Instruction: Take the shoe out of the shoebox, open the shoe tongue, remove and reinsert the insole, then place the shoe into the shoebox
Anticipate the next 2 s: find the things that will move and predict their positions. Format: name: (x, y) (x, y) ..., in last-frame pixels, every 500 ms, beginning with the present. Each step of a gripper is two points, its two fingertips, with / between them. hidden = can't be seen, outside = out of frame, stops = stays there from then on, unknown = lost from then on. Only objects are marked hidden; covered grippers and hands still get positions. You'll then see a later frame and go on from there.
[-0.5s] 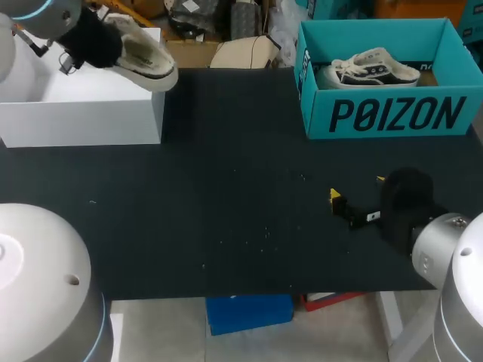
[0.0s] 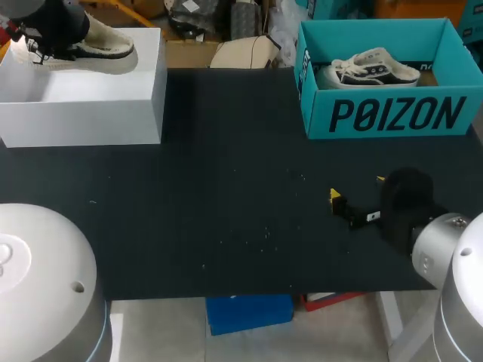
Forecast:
black and white sneaker: (75, 46) (70, 62) (74, 85) (80, 102) (81, 107)
robot's left gripper: (73, 56)/(72, 57) (68, 69)/(68, 70) (76, 92)/(76, 93) (83, 103)/(82, 105) (80, 82)/(78, 89)

